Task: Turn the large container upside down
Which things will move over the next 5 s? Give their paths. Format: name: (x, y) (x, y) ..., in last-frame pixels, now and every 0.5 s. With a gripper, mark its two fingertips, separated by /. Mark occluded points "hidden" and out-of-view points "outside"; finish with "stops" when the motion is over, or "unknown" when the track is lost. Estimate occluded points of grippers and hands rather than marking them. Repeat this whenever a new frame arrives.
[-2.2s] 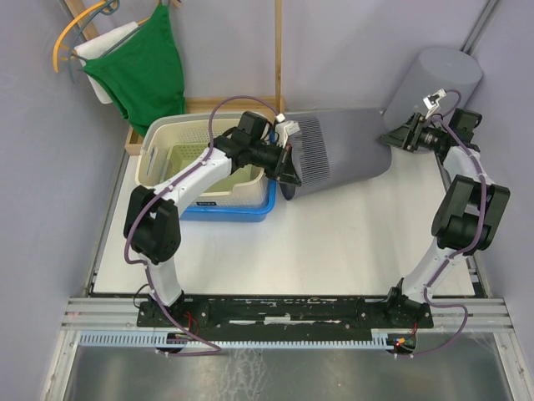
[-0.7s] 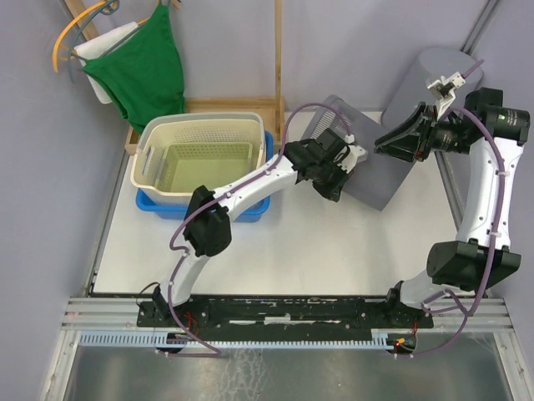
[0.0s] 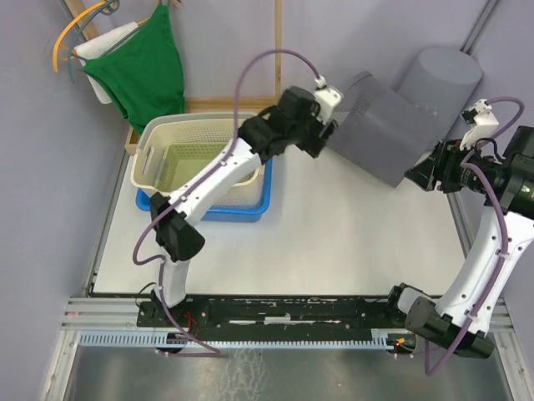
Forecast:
large dark grey slotted bin: (380, 129) (379, 132) (379, 134) (379, 136) (379, 138) (378, 140) (378, 142) (378, 144) (377, 146) (377, 148) (373, 143)
robot's left gripper: (307, 129)/(324, 143) (272, 102)/(292, 111) (289, 103)/(309, 109) (312, 111)/(325, 107) (325, 122)/(325, 115) (333, 136)/(337, 133) (335, 140)/(341, 141) (335, 147)/(339, 148) (335, 151)/(338, 152) (333, 152)/(337, 153) (330, 157)/(334, 158)
robot's right gripper: (407, 170)/(423, 169) (412, 140)/(430, 141) (376, 101)/(394, 97) (373, 104)/(391, 99) (368, 115)/(384, 111) (374, 113)/(393, 107) (398, 102)/(417, 94) (475, 182)/(484, 185) (428, 186)/(433, 187) (411, 181)/(420, 182) (413, 161)/(419, 163)

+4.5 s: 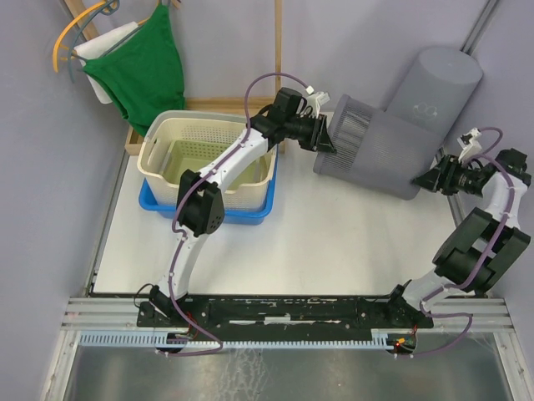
large dark grey slotted bin: (377, 148) (373, 143) (374, 132) (383, 121) (401, 139) (413, 151) (417, 151) (421, 151) (425, 152) (428, 152) (418, 155)
robot's left gripper: (333, 152)/(336, 153) (330, 157)/(334, 158) (323, 154)/(330, 157) (332, 147)/(341, 151) (362, 236)/(365, 240) (360, 240)/(362, 242) (337, 160)/(354, 181) (346, 149)/(361, 153) (358, 159)/(369, 158) (376, 188)/(387, 201) (363, 184)/(374, 203)
robot's right gripper: (411, 181)/(420, 182) (413, 161)/(419, 163) (411, 149)/(419, 150) (419, 140)/(432, 142) (375, 179)/(383, 168) (376, 176)/(384, 168) (403, 179)/(424, 173) (409, 177)/(430, 173) (402, 192)/(423, 188) (400, 197)/(421, 192) (400, 198)/(421, 192)

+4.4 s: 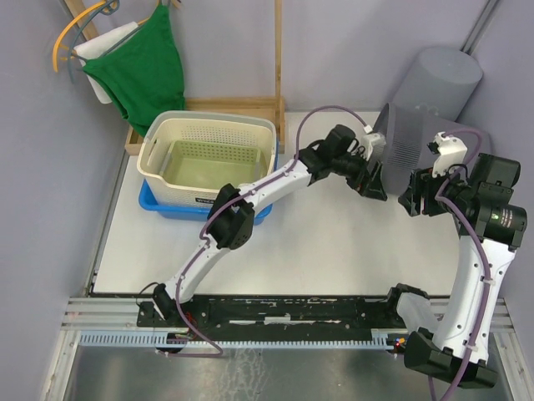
large dark grey slotted bin: (429, 152) (419, 155) (410, 157) (401, 160) (391, 162) (382, 165) (372, 167) (363, 170) (359, 170) (358, 169) (351, 165)
robot's left gripper: (374, 187)/(386, 198) (368, 182)/(379, 201) (361, 185)/(370, 206) (373, 175)/(380, 198) (377, 190)/(377, 190) (362, 197)/(362, 197) (308, 205)/(308, 205) (305, 203)/(305, 203) (306, 202)/(306, 202) (306, 202)/(306, 202) (307, 191)/(307, 191)
robot's right gripper: (400, 197)/(421, 192) (400, 198)/(421, 192) (398, 198)/(418, 191) (398, 199)/(418, 193) (398, 200)/(416, 193) (397, 202)/(415, 195) (408, 193)/(433, 188) (432, 190)/(450, 190) (422, 190)/(430, 188) (409, 183)/(415, 181) (408, 179)/(417, 169)

